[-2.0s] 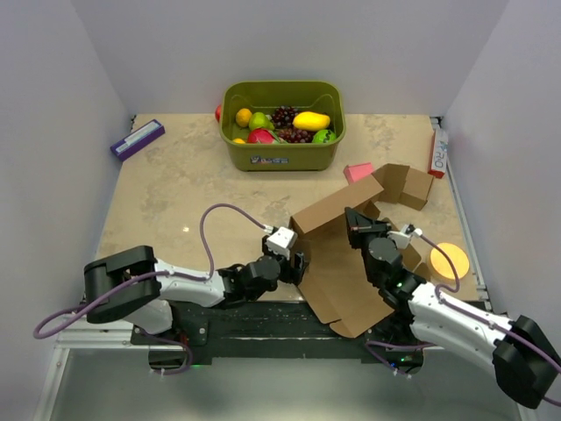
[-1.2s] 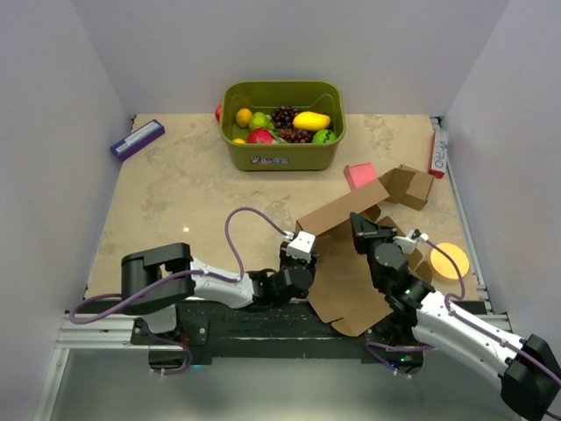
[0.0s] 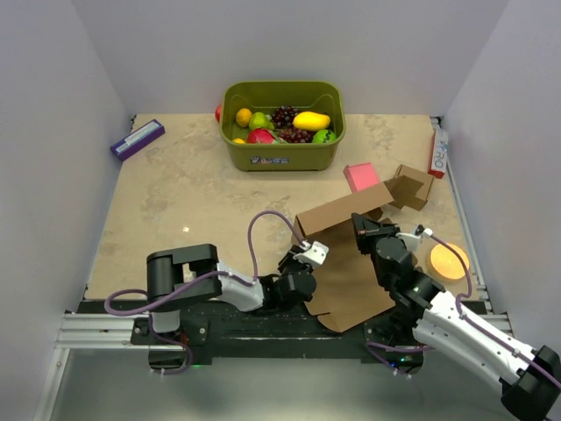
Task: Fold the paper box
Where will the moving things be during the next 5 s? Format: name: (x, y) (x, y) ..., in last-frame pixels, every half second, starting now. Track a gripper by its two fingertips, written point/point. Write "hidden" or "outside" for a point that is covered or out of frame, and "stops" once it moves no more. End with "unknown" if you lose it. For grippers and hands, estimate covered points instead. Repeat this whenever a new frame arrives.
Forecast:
large brown cardboard box: (351, 252) (350, 252) (349, 251) (348, 255) (348, 258) (348, 258) (349, 258) (349, 257) (349, 256) (344, 256) (334, 254)
robot's left gripper: (297, 246)/(304, 249) (296, 240)/(302, 244) (292, 234)/(297, 237) (292, 238)/(296, 242) (294, 240)/(298, 243) (294, 241)/(298, 244) (292, 230)/(306, 242) (298, 224)/(311, 233) (300, 220)/(313, 226) (296, 219)/(300, 220) (294, 218)/(297, 219)
robot's right gripper: (353, 215)/(353, 216) (352, 212)/(353, 219) (342, 204)/(355, 221) (340, 204)/(350, 217) (347, 206)/(349, 215) stops

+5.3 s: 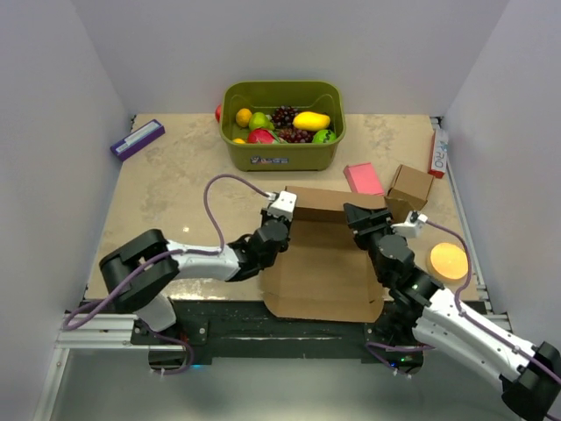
large brown cardboard box: (329, 253) (297, 255) (290, 257) (283, 259) (279, 260) (275, 261) (274, 256) stops
robot's left gripper: (283, 210)/(286, 211) (256, 208)/(258, 209) (248, 208)/(249, 209) (248, 209)/(249, 209) (245, 209)/(246, 209) (239, 207)/(241, 207) (237, 208)/(238, 208) (227, 208)/(245, 210) (221, 219)/(248, 223) (207, 180)/(235, 181) (220, 193)/(243, 197)
robot's right gripper: (345, 204)/(353, 217) (354, 204)/(383, 214) (359, 225)/(390, 234) (359, 227)/(382, 234) (362, 229)/(365, 230) (359, 231)/(360, 231) (354, 225)/(362, 227) (346, 216)/(375, 224) (332, 205)/(360, 212) (317, 214)/(344, 223) (318, 206)/(341, 219)

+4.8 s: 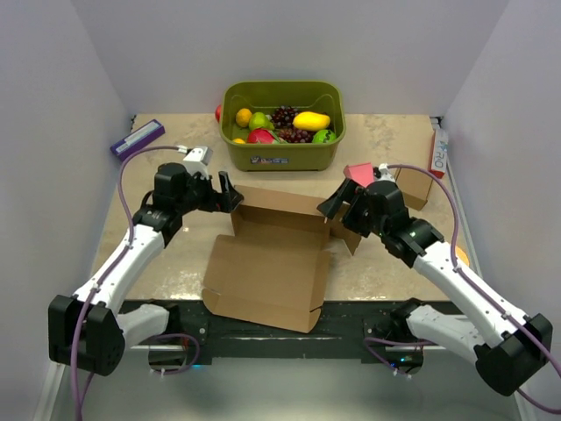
robot's left gripper: (217, 192)/(242, 196) (224, 193)/(243, 198) stops
robot's right gripper: (319, 207)/(343, 219) (318, 211)/(338, 224) (327, 206)/(348, 222) (323, 203)/(341, 216) (314, 200)/(324, 211) (316, 200)/(319, 206) (325, 203)/(339, 214) (287, 246)/(310, 247) (315, 242)/(333, 245) (337, 231)/(343, 233) (319, 224)/(321, 225)

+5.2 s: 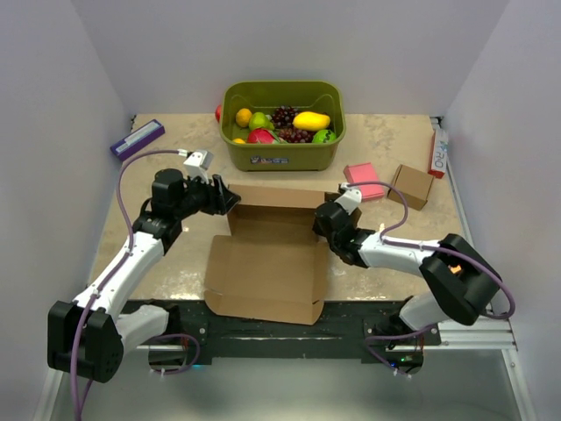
large brown cardboard box: (272, 252) (270, 250) (269, 250) (269, 250) (269, 250) (269, 250) (275, 240) (278, 240) (280, 242) stops
robot's left gripper: (227, 194)/(240, 197) (225, 193)/(238, 196) (224, 193)/(237, 196) (222, 192)/(235, 196) (217, 191)/(238, 196) (235, 171)/(256, 182) (292, 259)/(303, 268) (313, 271)/(322, 279) (324, 270)/(333, 275) (326, 270)/(333, 275) (339, 270)/(343, 273)
robot's right gripper: (315, 218)/(317, 218) (311, 221)/(319, 224) (320, 228)/(346, 237) (349, 217)/(379, 229) (350, 213)/(368, 215) (356, 211)/(360, 211) (357, 210)/(358, 210) (357, 207)/(357, 207) stops

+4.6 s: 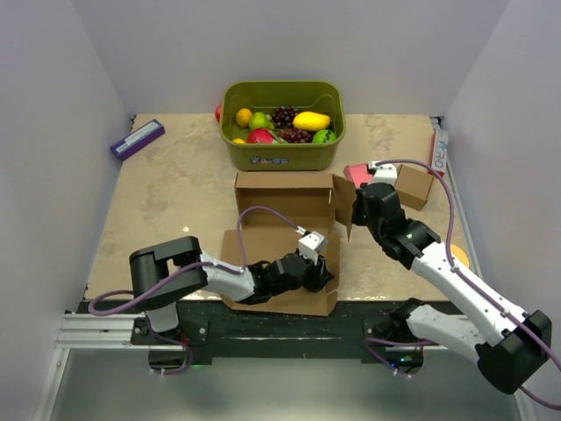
large brown cardboard box: (283, 243) (284, 244) (285, 246) (282, 253) (279, 260) (277, 266) (277, 266) (276, 264) (276, 262) (276, 258) (272, 256)
robot's left gripper: (328, 270)/(334, 274) (338, 273)/(341, 275) (339, 278)/(339, 279) (340, 279)/(340, 280) (334, 283)/(334, 283) (327, 284)/(328, 284) (325, 284)/(325, 284) (323, 280)/(323, 280) (325, 275)/(325, 275) (327, 273)/(327, 273) (308, 264)/(321, 276)
robot's right gripper: (356, 203)/(356, 203) (356, 204)/(357, 204) (352, 208)/(353, 208) (340, 218)/(342, 218) (342, 193)/(370, 200) (332, 210)/(362, 208) (334, 214)/(350, 211) (331, 217)/(332, 217) (319, 223)/(320, 223) (314, 221)/(315, 221) (321, 225)/(322, 225)

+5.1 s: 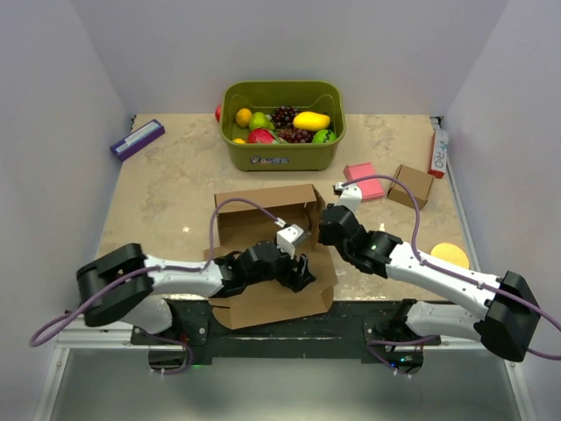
robot's left gripper: (300, 263)/(315, 276) (279, 226)/(302, 241) (214, 195)/(245, 198) (213, 195)/(235, 195) (222, 194)/(235, 196) (224, 191)/(234, 193) stops
robot's right gripper: (321, 225)/(322, 225) (324, 225)/(325, 225) (328, 226)/(329, 226) (328, 226)/(329, 226) (321, 226)/(322, 226) (299, 228)/(316, 226) (349, 186)/(377, 192) (334, 221)/(358, 218) (315, 213)/(338, 204) (304, 210)/(324, 199) (305, 207)/(317, 201)

